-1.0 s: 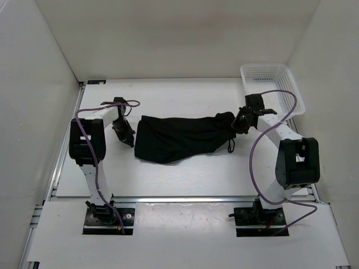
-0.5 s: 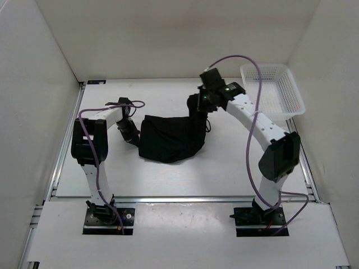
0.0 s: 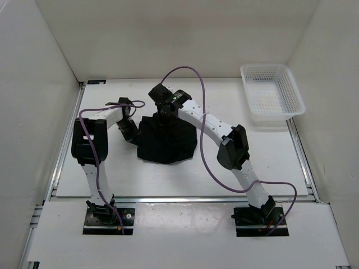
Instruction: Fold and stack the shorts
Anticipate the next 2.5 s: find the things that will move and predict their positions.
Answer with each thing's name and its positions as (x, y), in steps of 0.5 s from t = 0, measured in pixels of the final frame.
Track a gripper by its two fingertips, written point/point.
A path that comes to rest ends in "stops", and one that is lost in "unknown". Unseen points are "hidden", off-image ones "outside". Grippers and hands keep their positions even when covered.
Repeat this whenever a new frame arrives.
robot's left gripper: (140, 146)/(140, 146) (126, 144)/(127, 144) (141, 127)/(142, 126) (144, 134)/(144, 134) (138, 126)/(139, 126) (111, 116)/(122, 112)
robot's right gripper: (164, 125)/(166, 125) (136, 133)/(150, 131) (194, 134)/(194, 134) (207, 136)/(207, 136) (216, 128)/(234, 133) (256, 128)/(277, 137)

